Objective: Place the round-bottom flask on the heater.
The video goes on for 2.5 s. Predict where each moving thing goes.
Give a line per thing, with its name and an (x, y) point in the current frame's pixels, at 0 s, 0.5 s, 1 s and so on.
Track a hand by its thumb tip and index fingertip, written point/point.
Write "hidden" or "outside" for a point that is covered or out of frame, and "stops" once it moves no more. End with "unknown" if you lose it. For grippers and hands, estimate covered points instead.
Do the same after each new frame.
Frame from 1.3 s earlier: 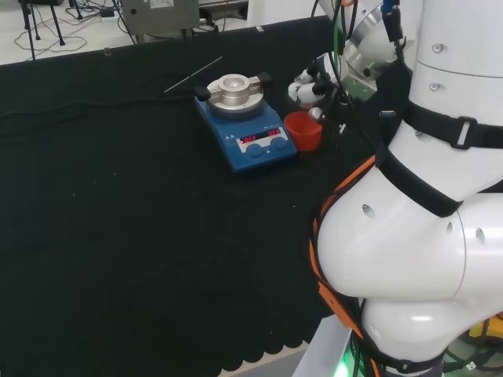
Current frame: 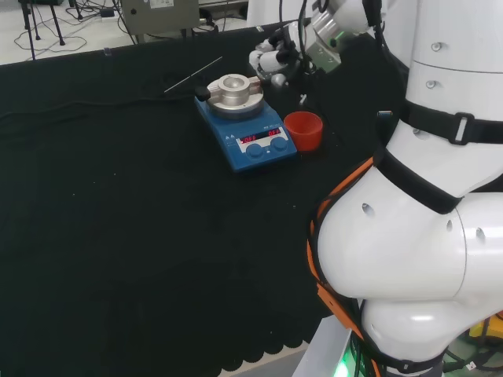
clear round-bottom flask: (266, 75) (246, 71) (234, 76) (235, 82) (236, 86) (237, 87)
five-fingered robot hand: (275, 79)/(256, 64) (257, 74)/(236, 60) (245, 77)/(224, 65) (247, 81)/(226, 71) (250, 84)/(228, 75) (252, 84)/(229, 76)

